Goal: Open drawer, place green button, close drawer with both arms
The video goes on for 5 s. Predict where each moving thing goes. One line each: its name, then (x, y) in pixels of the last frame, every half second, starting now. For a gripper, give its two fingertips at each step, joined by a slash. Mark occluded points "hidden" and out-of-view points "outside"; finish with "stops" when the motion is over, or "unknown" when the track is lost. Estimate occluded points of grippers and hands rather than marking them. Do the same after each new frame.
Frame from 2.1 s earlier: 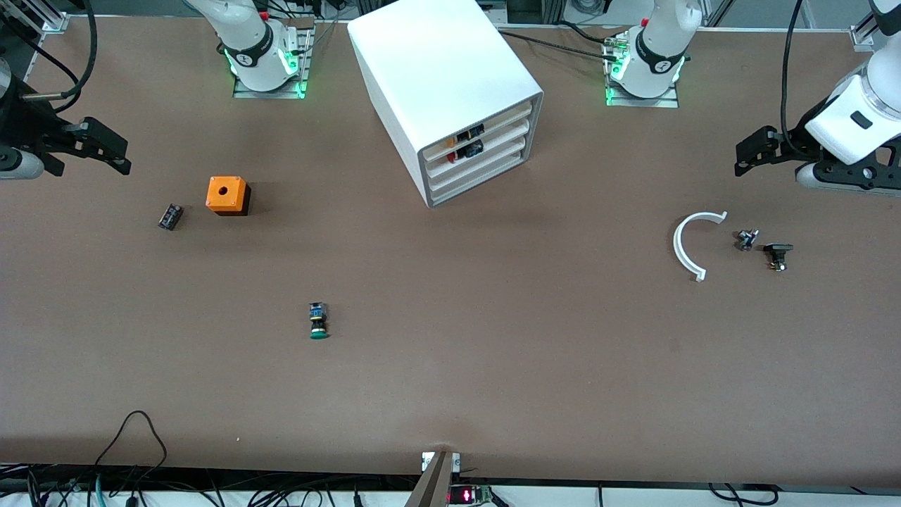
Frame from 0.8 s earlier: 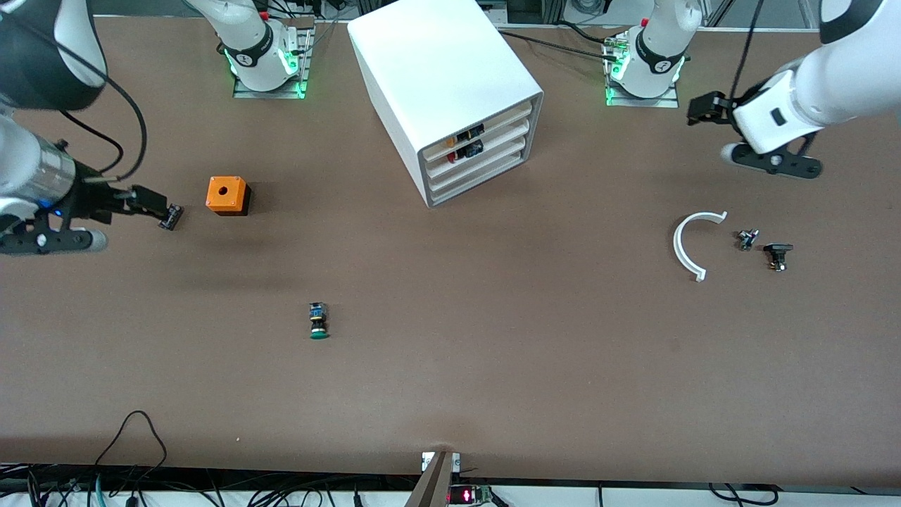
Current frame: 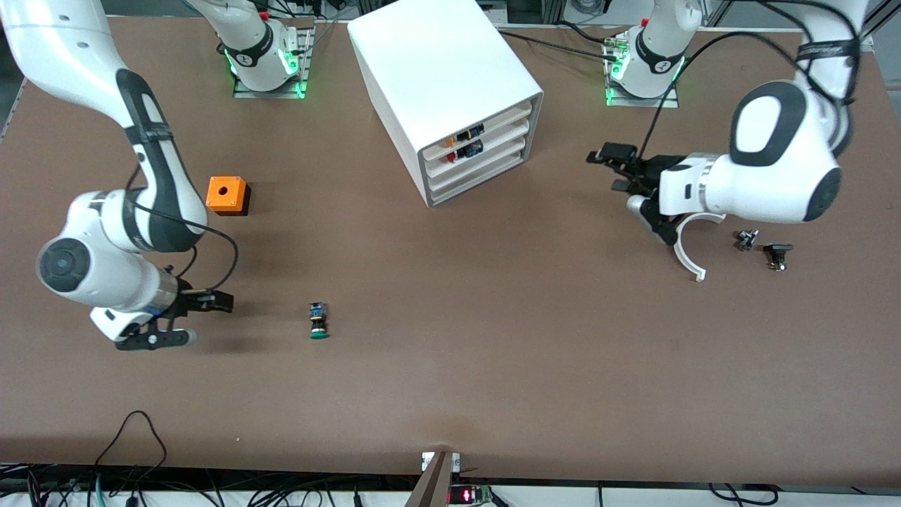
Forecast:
green button: (318, 321) (318, 321) (318, 321) (318, 321) (318, 321) (318, 321) (325, 321) (355, 318) (400, 298) (444, 270) (477, 240)
white drawer: (456, 130) (456, 130) (456, 130) (456, 130) (456, 130) (456, 130) (458, 132) (467, 145) (488, 174) (498, 189) (498, 192)
robot's left gripper: (587, 158)/(609, 184) (539, 166)/(550, 188) (512, 165)/(515, 182) (502, 158)/(505, 170) (497, 153)/(500, 164) (492, 152)/(495, 160) (491, 153)/(492, 157) (507, 176)/(508, 180) (528, 203)/(529, 207) (544, 214)/(547, 219) (572, 212)/(583, 227)
robot's right gripper: (186, 312)/(228, 309) (228, 323)/(269, 315) (279, 317)/(320, 305) (299, 322)/(337, 310) (298, 323)/(335, 313) (305, 319)/(324, 315) (314, 318)/(327, 316) (347, 317)/(361, 313) (393, 293)/(407, 291) (442, 261)/(456, 265) (481, 229)/(492, 238)

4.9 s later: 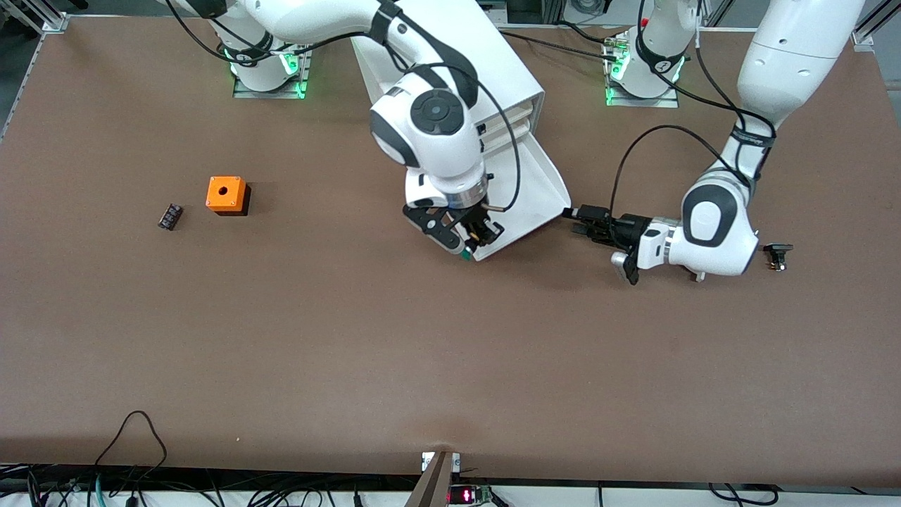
green button: (472, 242) (496, 234) (502, 233) (507, 232) (510, 231) (510, 231) (510, 231) (510, 231) (510, 231) (505, 225) (490, 203)
white drawer: (498, 192) (498, 192) (498, 192) (498, 192) (498, 192) (498, 192) (498, 192) (498, 192) (498, 192) (494, 185) (479, 164)
robot's left gripper: (563, 213)/(572, 227) (601, 207)/(622, 219) (629, 188)/(659, 194) (675, 195)/(716, 200) (704, 220)/(752, 225) (671, 260)/(715, 249) (592, 274)/(630, 257) (528, 247)/(562, 233) (521, 243)/(554, 228) (515, 239)/(548, 225) (497, 215)/(530, 203)
robot's right gripper: (473, 234)/(485, 242) (501, 226)/(509, 237) (507, 223)/(514, 233) (505, 214)/(520, 239) (483, 234)/(507, 260) (420, 274)/(455, 292) (339, 301)/(381, 310) (269, 319)/(311, 325) (197, 323)/(238, 329) (151, 291)/(196, 296) (118, 227)/(168, 232)

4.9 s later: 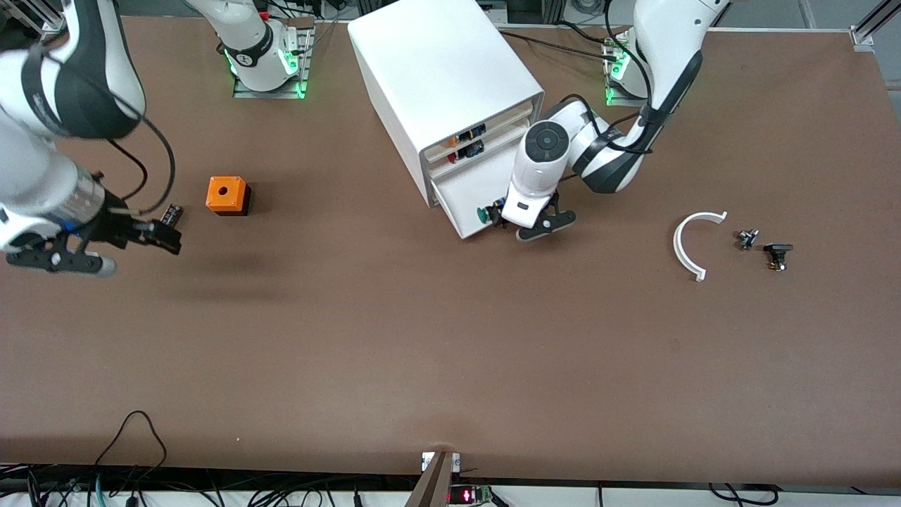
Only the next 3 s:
green button: (494, 210) (477, 183) (470, 172) (468, 167) stops
white drawer: (483, 170) (466, 143) (459, 134) stops
robot's left gripper: (503, 223)/(536, 210) (485, 196)/(519, 185) (476, 184)/(510, 173) (473, 177)/(507, 167) (477, 180)/(512, 169) (530, 205)/(573, 196) (631, 218)/(683, 219)
robot's right gripper: (126, 243)/(175, 249) (90, 180)/(145, 187) (76, 154)/(134, 159) (85, 166)/(142, 169) (97, 172)/(152, 175) stops

